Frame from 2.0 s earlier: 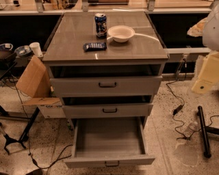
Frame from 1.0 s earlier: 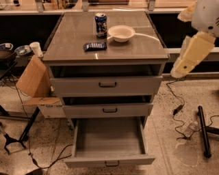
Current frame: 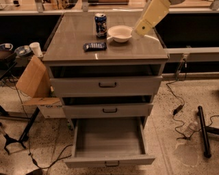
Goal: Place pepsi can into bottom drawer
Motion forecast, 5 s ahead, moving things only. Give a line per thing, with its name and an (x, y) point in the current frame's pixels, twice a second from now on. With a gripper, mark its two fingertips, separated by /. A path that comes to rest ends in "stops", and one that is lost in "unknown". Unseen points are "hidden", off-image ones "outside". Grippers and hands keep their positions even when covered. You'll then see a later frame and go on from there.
robot gripper with yellow fingers: (137, 38)/(134, 35) (130, 38)/(128, 34) (116, 38)/(115, 35) (112, 34)/(112, 31) (107, 30)/(109, 28) (101, 26)/(103, 24) (89, 22)/(93, 19) (89, 21)/(93, 19) (86, 22)/(91, 19) (80, 23)/(87, 20) (80, 24)/(88, 21)

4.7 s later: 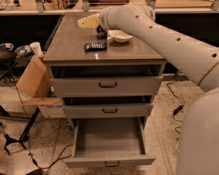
blue pepsi can: (101, 26) (101, 26) (101, 26) (101, 26) (101, 26) (101, 26) (101, 26) (101, 25) (103, 22) (105, 16) (109, 10)
robot gripper with yellow fingers: (79, 24)/(86, 20) (80, 25)/(88, 21) (82, 26)/(91, 22) (85, 27)/(95, 23) (87, 27)/(98, 23) (89, 26)/(100, 22) (90, 24)/(101, 20) (92, 21)/(102, 18) (95, 17)/(105, 14) (98, 10)/(109, 8) (102, 4)/(114, 2)

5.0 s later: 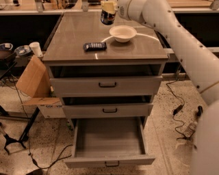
blue pepsi can: (109, 10) (113, 16) (118, 26) (122, 38) (122, 50) (121, 50) (118, 51) (110, 64) (102, 81) (96, 97) (93, 107)
robot gripper with yellow fingers: (102, 4)/(114, 2) (106, 12)/(120, 7) (111, 22)/(125, 16) (115, 35)/(128, 26) (116, 47)/(129, 37) (115, 47)/(128, 37) (112, 49)/(126, 37) (104, 63)/(115, 50) (97, 82)/(106, 69) (91, 98)/(99, 85) (88, 109)/(95, 96)

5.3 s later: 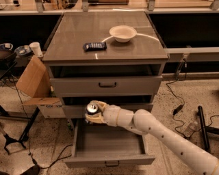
blue pepsi can: (92, 113) (93, 113) (95, 108) (99, 102) (99, 103) (95, 109) (90, 115) (88, 117) (84, 120) (80, 127) (78, 135)
robot gripper with yellow fingers: (86, 116)/(93, 103) (87, 115)/(94, 102) (89, 110)/(97, 98) (93, 103)/(101, 91) (92, 104)/(101, 91) (89, 111)/(97, 98) (84, 116)/(92, 104) (82, 119)/(90, 106) (79, 121)/(86, 109) (75, 128)/(82, 117) (73, 136)/(80, 125)

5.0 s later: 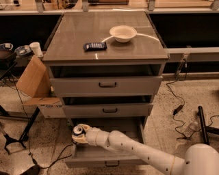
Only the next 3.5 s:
blue pepsi can: (78, 135) (77, 139) (77, 140) (82, 140) (84, 140) stops
robot gripper with yellow fingers: (73, 136)/(80, 125) (71, 140)/(79, 130) (72, 140)/(81, 132) (76, 139)/(86, 132) (78, 138)/(89, 132) (79, 137)/(90, 132) (79, 137)/(91, 133) (80, 138)/(91, 133)

